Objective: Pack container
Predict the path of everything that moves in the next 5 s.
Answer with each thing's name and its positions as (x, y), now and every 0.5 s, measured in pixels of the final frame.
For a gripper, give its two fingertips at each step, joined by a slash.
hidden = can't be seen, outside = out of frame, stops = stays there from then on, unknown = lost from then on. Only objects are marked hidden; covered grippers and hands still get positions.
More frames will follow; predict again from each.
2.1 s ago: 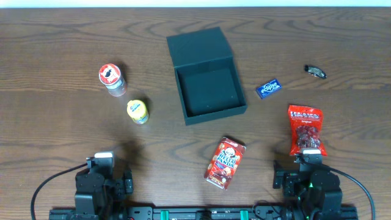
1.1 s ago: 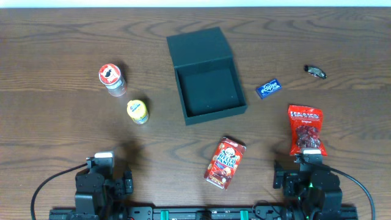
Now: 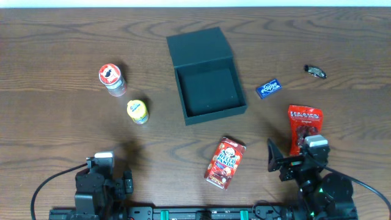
red Hacks candy bag: (307, 130) (307, 130) (307, 130) (307, 130) (307, 130) (307, 130) (304, 130) (302, 129) (303, 125) (300, 118) (286, 108)
robot's right gripper: (270, 140)/(303, 135) (286, 132)/(322, 133) (284, 124)/(318, 131) (298, 116)/(332, 128) (300, 113)/(331, 122) (290, 122)/(319, 129) (288, 127)/(314, 134) (294, 128)/(307, 132) (300, 125)/(304, 126) (300, 122)/(302, 122) (286, 103)/(289, 104)

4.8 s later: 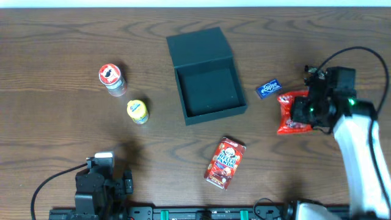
red Hacks candy bag: (296, 112) (272, 101) (243, 89) (223, 85) (222, 89) (220, 92) (219, 91) stops
robot's left gripper: (94, 167)/(126, 166) (94, 167)/(126, 166) (94, 167)/(126, 166) (94, 167)/(126, 166) (94, 167)/(126, 166) (94, 167)/(126, 166) (94, 167)/(126, 166) (94, 167)/(126, 166) (94, 167)/(126, 166) (94, 167)/(126, 166) (98, 154)/(130, 154)
robot's right gripper: (293, 112)/(295, 112) (270, 100)/(272, 100) (232, 79)/(235, 79) (220, 84)/(222, 84) (219, 89)/(221, 89) (217, 90)/(225, 89) (208, 90)/(234, 86) (216, 73)/(248, 70) (234, 93)/(269, 87) (252, 117)/(289, 110) (254, 136)/(287, 130)

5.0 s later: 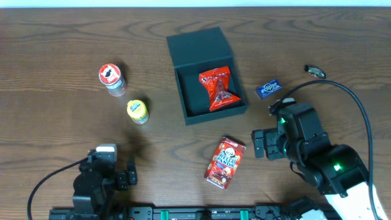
robot's left gripper: (98, 154)/(130, 154) (106, 139)/(137, 142) (86, 116)/(121, 111) (92, 110)/(125, 109) (95, 105)/(126, 103) (99, 96)/(127, 92) (104, 89)/(131, 85) (102, 86)/(128, 81) (101, 82)/(127, 78) (100, 76)/(126, 71) (101, 78)/(127, 73)
robot's right gripper: (254, 136)/(287, 130) (253, 133)/(287, 126) (253, 133)/(287, 127) (253, 133)/(287, 127) (253, 133)/(287, 127) (253, 133)/(286, 126) (250, 132)/(283, 125) (251, 129)/(284, 123) (251, 125)/(284, 119) (251, 123)/(284, 117) (251, 122)/(285, 116)

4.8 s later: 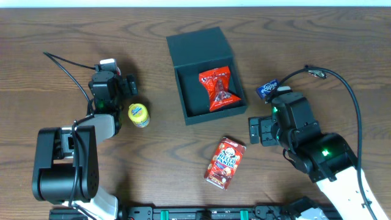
small Pringles can with red lid: (112, 79) (113, 79) (114, 79) (114, 79) (114, 79) (113, 78) (113, 76) (112, 75) hidden (171, 70) (193, 88)
robot's left gripper: (101, 79)/(127, 74) (101, 78)/(128, 73) (103, 77)/(125, 73) (104, 77)/(124, 73) (105, 77)/(123, 74) (107, 77)/(122, 74) (109, 77)/(123, 74) (104, 69)/(118, 65) (116, 47)/(133, 45) (173, 69)/(187, 68) (190, 92)/(202, 91)

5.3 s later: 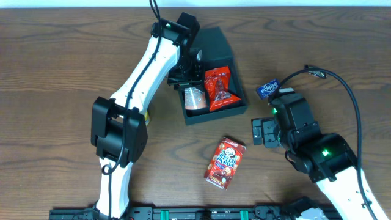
small Pringles can with red lid: (194, 91) (199, 94) (195, 101) (192, 98) (193, 98) (193, 97) (193, 97) (192, 101) stops
robot's left gripper: (191, 91)/(202, 91) (194, 93)/(205, 92) (190, 100)/(201, 100) (182, 100)/(209, 99) (185, 91)/(212, 91) (192, 71)/(218, 73) (193, 74)/(218, 77) (189, 85)/(214, 88) (187, 86)/(212, 88) (183, 69)/(212, 72) (130, 78)/(168, 83)

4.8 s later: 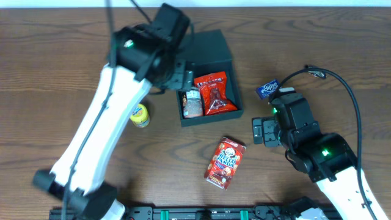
yellow Mentos bottle: (139, 116) (139, 116) (139, 116) (139, 116) (139, 115) (138, 115) hidden hidden hidden hidden (145, 85)
robot's left gripper: (148, 75)/(183, 80) (114, 113)/(151, 112) (124, 142)/(154, 133) (125, 142)/(153, 133) (129, 131)/(154, 123) (127, 121)/(153, 111) (123, 120)/(148, 110) (129, 117)/(149, 110) (131, 116)/(147, 111) (132, 116)/(146, 111) (133, 105)/(149, 102)

